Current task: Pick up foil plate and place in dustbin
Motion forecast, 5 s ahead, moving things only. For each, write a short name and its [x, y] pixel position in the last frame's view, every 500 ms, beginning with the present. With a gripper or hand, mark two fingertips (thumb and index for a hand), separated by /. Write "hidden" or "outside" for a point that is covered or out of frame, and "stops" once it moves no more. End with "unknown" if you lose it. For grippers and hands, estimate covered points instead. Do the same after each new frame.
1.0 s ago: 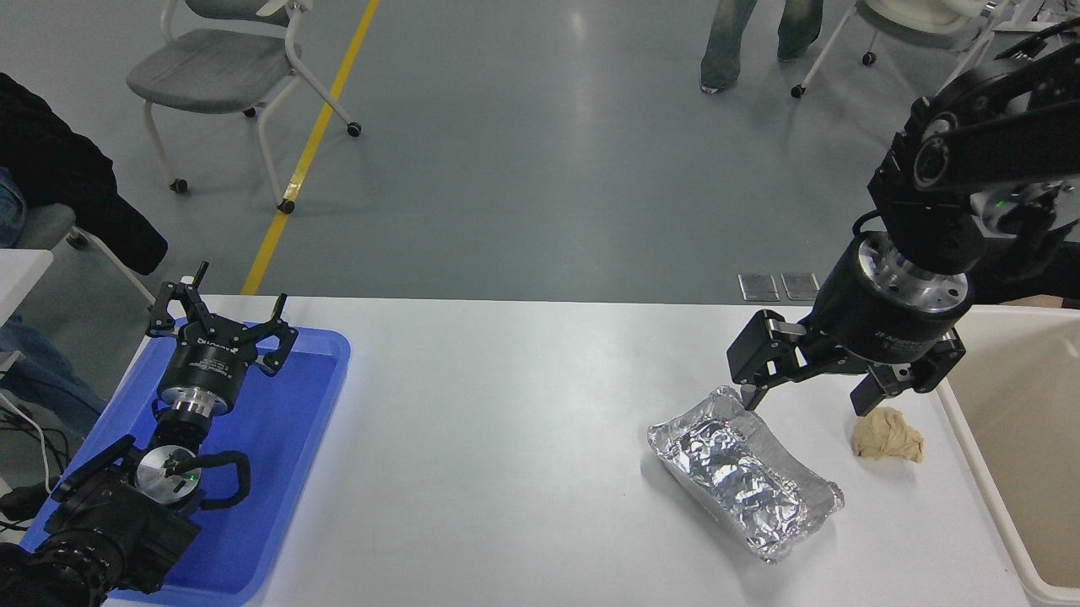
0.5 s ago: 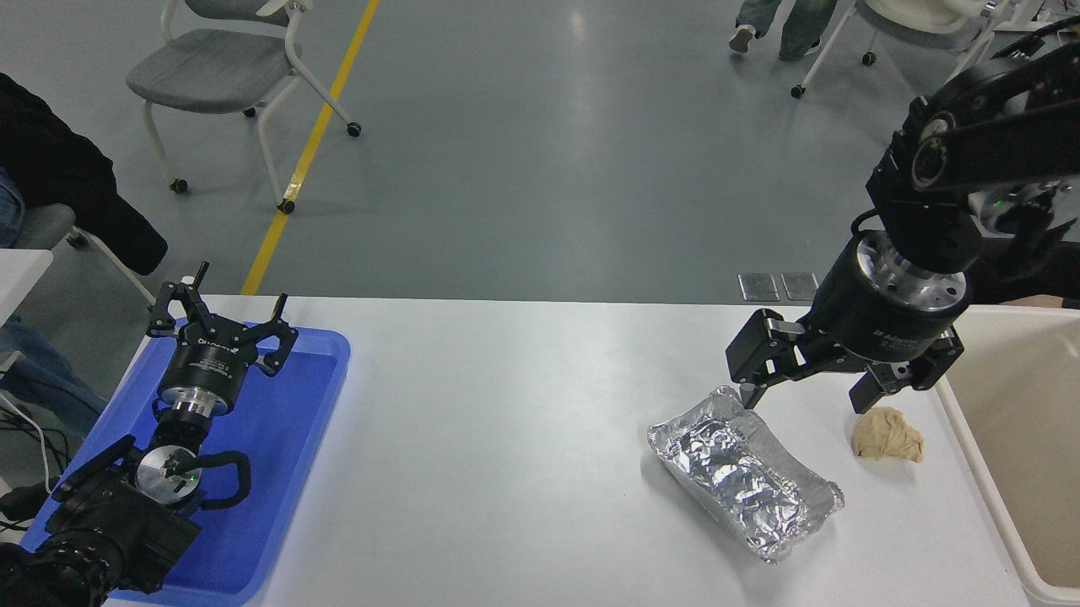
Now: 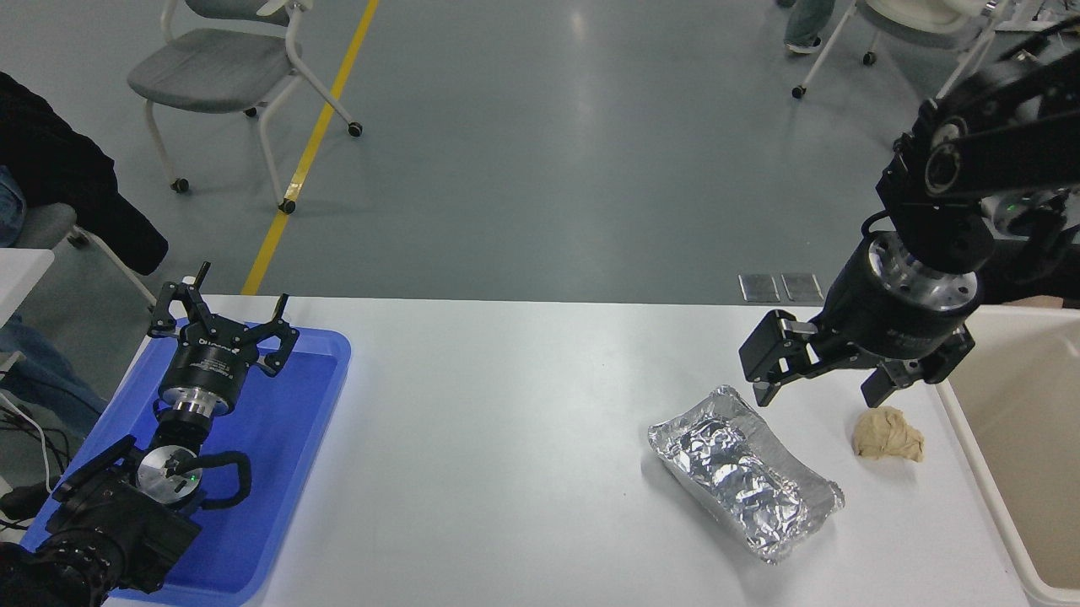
crumpled aluminium foil tray: [744, 474] [744, 474] [744, 474] [744, 474] [744, 474] [729, 474] [767, 442] [818, 366] [872, 324] [1004, 333] [1058, 376]
seated person's hand: outside outside outside outside outside outside [1075, 258]/[1061, 244] outside [1068, 288]/[1045, 292] outside [1072, 290]/[1051, 290]
robot's right gripper: [776, 399]/[876, 400] [810, 400]/[896, 391] [784, 434]/[853, 419] [752, 452]/[815, 438] [753, 463]/[781, 459] [763, 455]/[763, 455] [802, 415]/[802, 415] [859, 327]/[859, 327] [908, 282]/[908, 282] outside outside

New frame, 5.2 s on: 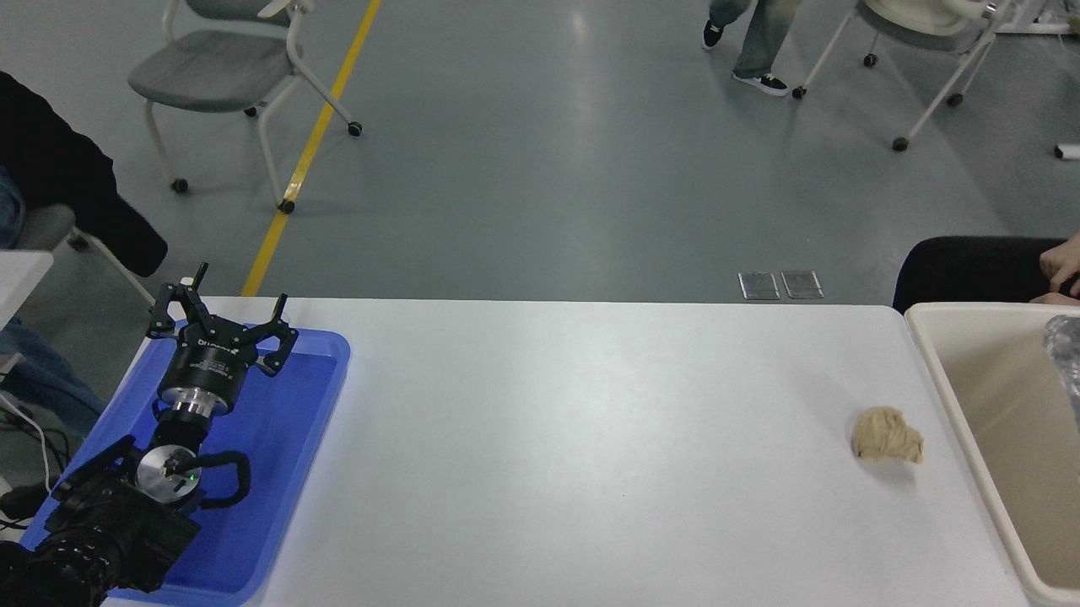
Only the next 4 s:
crumpled aluminium foil tray: [1078, 395] [1078, 442] [1065, 457] [1050, 464] [1043, 472] hidden hidden hidden hidden
robot's right gripper: outside outside [1074, 444]/outside [1017, 424]/outside [1017, 378]/outside [1012, 346]/outside [893, 373]/[976, 369] [770, 375]/[854, 375] [762, 365]/[854, 362]

